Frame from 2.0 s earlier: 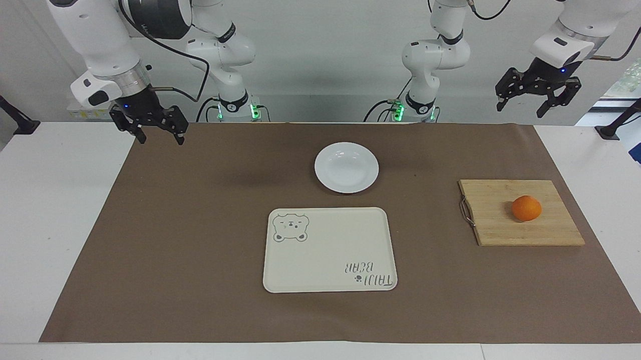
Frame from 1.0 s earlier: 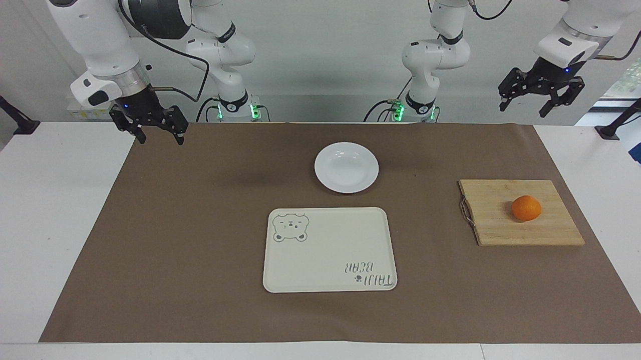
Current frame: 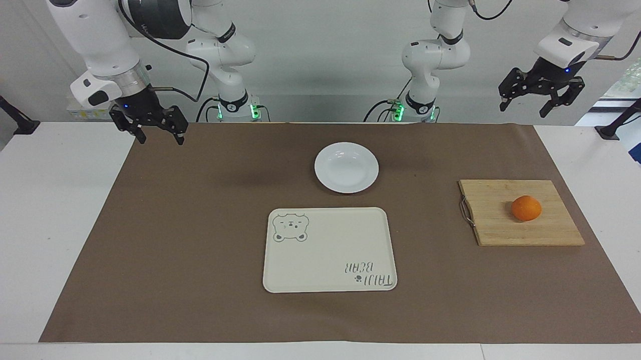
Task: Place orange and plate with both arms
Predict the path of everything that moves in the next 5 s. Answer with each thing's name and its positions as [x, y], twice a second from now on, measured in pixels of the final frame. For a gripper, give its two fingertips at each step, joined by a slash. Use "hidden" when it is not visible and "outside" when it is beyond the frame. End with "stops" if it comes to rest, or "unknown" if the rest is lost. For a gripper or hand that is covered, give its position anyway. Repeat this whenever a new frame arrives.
robot's left gripper: [504, 109]/[542, 114] [504, 109]/[542, 114] [504, 109]/[541, 114] [502, 109]/[540, 114] [505, 110]/[543, 115] [532, 136]/[569, 140] [536, 174]/[571, 178] [526, 198]/[555, 200] [516, 206]/[542, 209] stops

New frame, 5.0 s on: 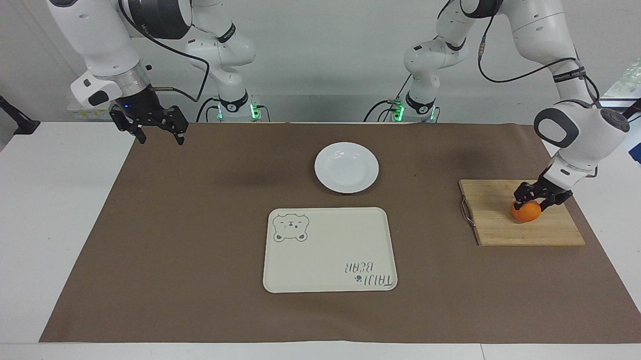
orange: [526, 209] [528, 209] [516, 202] [466, 191] [395, 174] [360, 159] [350, 161] stops
robot's left gripper: [518, 208]/[540, 210] [520, 208]/[542, 210] [508, 200]/[531, 204] [457, 188]/[480, 192] [384, 172]/[406, 174] [349, 157]/[370, 159] [339, 160]/[359, 162] [338, 160]/[358, 162] [336, 159]/[357, 162] [334, 160]/[359, 163] [368, 171]/[396, 175]

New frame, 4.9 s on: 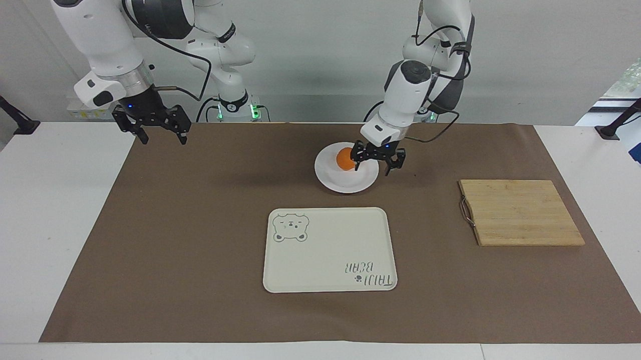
orange: [348, 159] [348, 158] [348, 158] [348, 158] [348, 158] [348, 158] [350, 157] [362, 166] [365, 175] [355, 196] [353, 225]
white plate: [347, 167] [347, 167] [347, 167] [347, 167] [347, 167] [347, 167] [349, 167] [353, 171] [350, 181] [339, 205] [336, 233]
robot's left gripper: [359, 171]/[387, 175] [428, 159]/[460, 165] [479, 139]/[516, 144] [489, 135]/[526, 140] [489, 133]/[526, 138] [490, 133]/[527, 138] [497, 132]/[535, 138] stops
robot's right gripper: [148, 141]/[183, 141] [180, 158]/[212, 152] [237, 172]/[262, 162] [273, 172]/[293, 160] [295, 171]/[312, 159] [314, 170]/[331, 160] [324, 169]/[330, 166] [330, 169]/[331, 168] [326, 177]/[327, 177] [313, 201]/[314, 201] [312, 231]/[313, 230]

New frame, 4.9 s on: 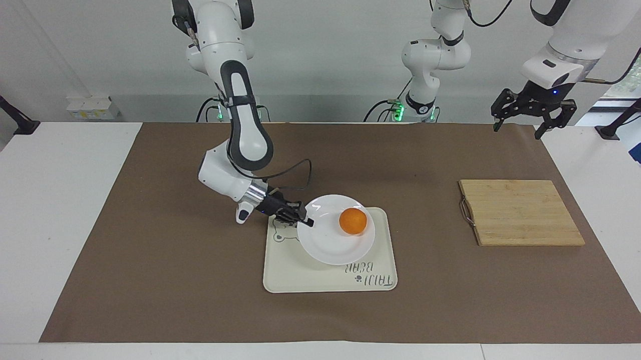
orange: [353, 221] [353, 235] stops
robot's right gripper: [311, 225]/[312, 225] [309, 235]/[315, 233] [273, 240]/[293, 232] [213, 241]/[244, 229] [168, 206]/[204, 199] [163, 178]/[200, 172] [160, 178]/[196, 172] [146, 161]/[183, 158] [151, 146]/[188, 144] stops

